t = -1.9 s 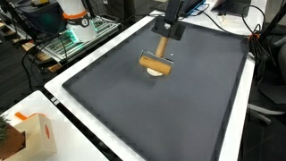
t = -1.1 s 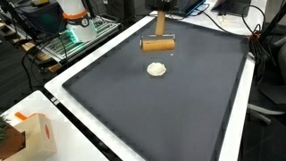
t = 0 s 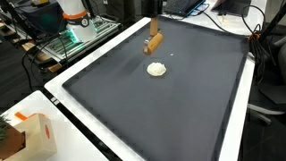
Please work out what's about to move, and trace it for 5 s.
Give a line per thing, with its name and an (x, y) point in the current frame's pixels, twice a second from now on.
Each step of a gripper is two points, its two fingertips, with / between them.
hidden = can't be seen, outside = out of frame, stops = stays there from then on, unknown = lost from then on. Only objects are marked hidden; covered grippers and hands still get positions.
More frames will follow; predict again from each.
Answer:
wooden dough roller: (153, 39) (150, 43) (149, 44) (156, 51) (157, 59) (157, 62) (159, 63) (164, 61) (166, 61) (165, 61) (159, 64)
gripper: (161, 15)/(148, 13) (157, 19)/(144, 19) (156, 20)/(143, 20) (162, 26)/(150, 28) (162, 37)/(151, 39) (160, 42)/(150, 45) (165, 41)/(155, 45) (169, 41)/(160, 45) (173, 41)/(164, 45) (171, 41)/(162, 45) (166, 43)/(156, 46)

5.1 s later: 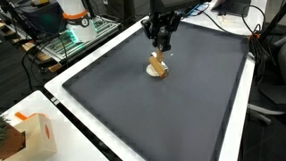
wooden dough roller: (158, 64) (151, 66) (147, 56) (142, 47) (133, 46) (129, 50) (125, 54) (122, 58) (126, 61) (135, 62) (141, 62)
gripper: (165, 43)/(155, 46) (159, 44)/(148, 47) (160, 32)/(146, 33) (154, 20)/(139, 18) (148, 23)/(136, 18) (139, 28)/(131, 21) (141, 36)/(135, 29) (143, 41)/(136, 36) (149, 41)/(140, 37) (160, 40)/(149, 36) (163, 42)/(152, 37)

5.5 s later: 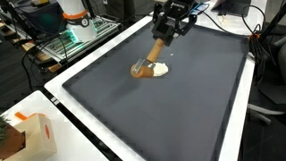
wooden dough roller: (146, 63) (156, 64) (160, 64) (156, 64) (149, 62) (146, 63) (146, 64) (148, 59) (154, 55) (161, 52) (167, 49)
gripper: (168, 44)/(156, 39) (177, 46)/(164, 42) (177, 45)/(164, 40) (172, 45)/(160, 41) (165, 45)/(154, 40) (163, 47)/(152, 41) (162, 47)/(151, 42) (163, 44)/(153, 39) (167, 37)/(156, 32) (173, 34)/(162, 30) (175, 37)/(166, 32)

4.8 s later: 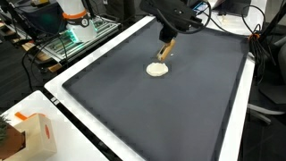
wooden dough roller: (166, 50) (169, 47) (171, 46) (168, 44) (164, 45) (164, 45) (165, 45) (165, 44) (162, 41) (162, 44) (167, 47)
gripper: (174, 36)/(165, 32) (176, 37)/(167, 32) (175, 38)/(167, 32) (172, 37)/(164, 31) (169, 36)/(161, 30) (171, 34)/(162, 29) (172, 34)/(163, 28) (171, 34)/(163, 27) (169, 30)/(161, 23) (170, 31)/(162, 25) (176, 32)/(166, 26)

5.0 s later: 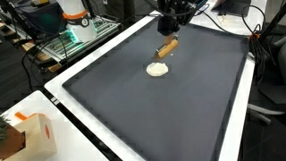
wooden dough roller: (167, 47) (169, 45) (170, 41) (172, 30) (172, 22) (170, 25) (162, 43) (160, 54) (163, 58) (162, 63) (160, 66)
gripper: (176, 32)/(166, 26) (178, 29)/(168, 24) (181, 19)/(168, 16) (183, 1)/(169, 1) outside outside (171, 20)/(158, 18) (167, 37)/(158, 31) (168, 45)/(163, 38) (166, 51)/(163, 43) (164, 54)/(162, 46)

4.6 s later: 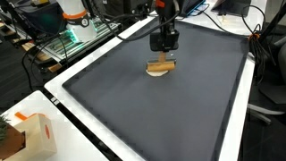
wooden dough roller: (161, 64) (160, 65) (161, 64) (161, 63) (160, 62) (159, 60) (159, 60) (158, 59) (158, 58) stops
gripper: (165, 52)/(162, 44) (165, 54)/(162, 46) (167, 52)/(164, 45) (168, 51)/(165, 44) (167, 51)/(164, 43) (166, 50)/(163, 42) (163, 50)/(161, 42) (162, 50)/(160, 41) (162, 50)/(159, 41) (161, 49)/(159, 41) (162, 46)/(160, 38)

